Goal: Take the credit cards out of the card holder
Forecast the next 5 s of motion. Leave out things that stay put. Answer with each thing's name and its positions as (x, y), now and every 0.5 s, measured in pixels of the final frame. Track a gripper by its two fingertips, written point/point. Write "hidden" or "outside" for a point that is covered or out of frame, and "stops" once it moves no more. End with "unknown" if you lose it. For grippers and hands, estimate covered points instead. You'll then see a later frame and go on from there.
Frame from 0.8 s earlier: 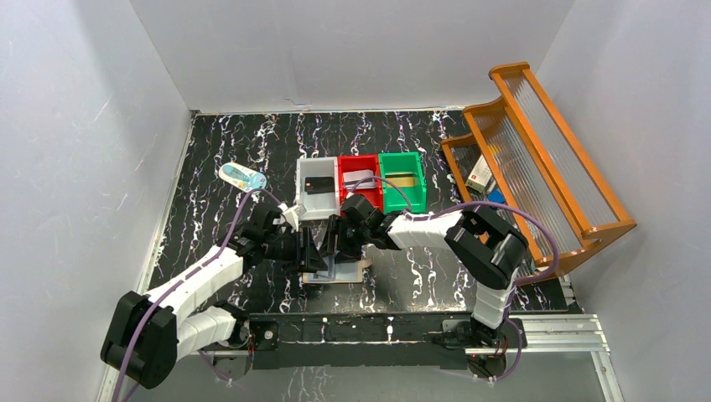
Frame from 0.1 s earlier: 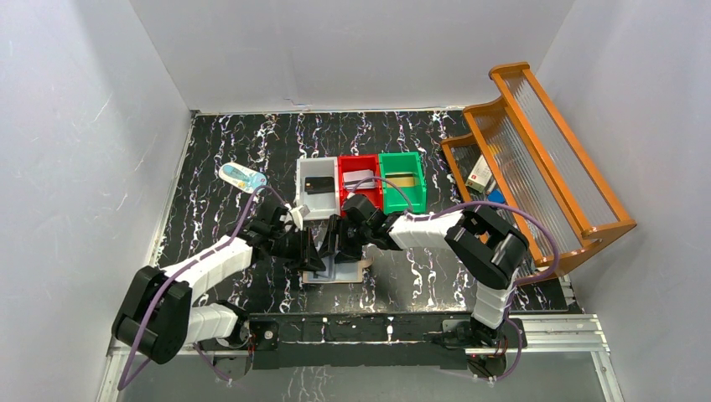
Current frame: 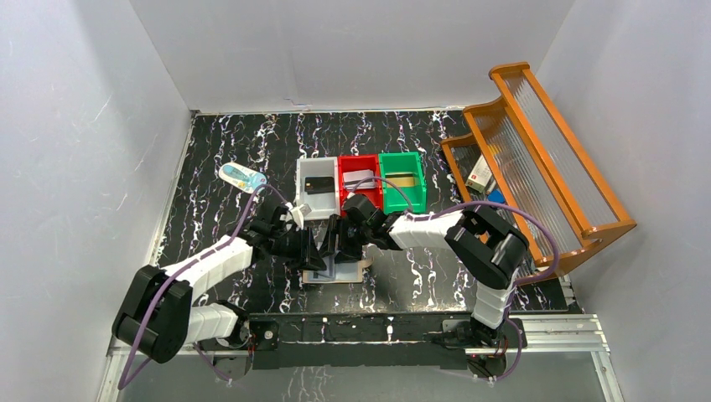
robot's left gripper: (322, 268)/(326, 267) (330, 264)/(336, 263) (340, 262)/(351, 263) (316, 252)/(333, 251) (321, 247)/(336, 242) (324, 259)/(337, 254) (325, 262)/(337, 258) (332, 265)/(339, 262) (334, 268)/(335, 267) (332, 268)/(333, 268) (327, 267)/(328, 267)
robot's right gripper: (317, 256)/(333, 261) (321, 239)/(339, 246) (359, 241)/(377, 251) (353, 243)/(368, 249) (339, 245)/(351, 249) (343, 259)/(353, 263) stops

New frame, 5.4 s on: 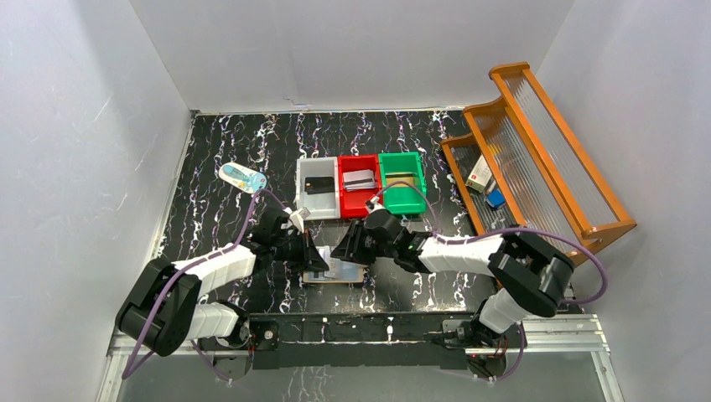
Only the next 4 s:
silver-white credit card: (334, 262) (334, 262) (330, 257) (325, 248) (324, 241) (335, 242) (340, 241) stops
robot's left gripper: (327, 267)/(328, 267) (329, 267)/(331, 266) (327, 265)/(328, 264) (319, 252)/(320, 252) (321, 246)/(322, 246) (334, 249)/(334, 249) (337, 251)/(337, 251) stops
robot's right gripper: (332, 254)/(341, 257) (335, 261)/(344, 265) (334, 260)/(344, 264) (333, 242)/(352, 246) (353, 234)/(368, 237) (342, 242)/(349, 242) stops

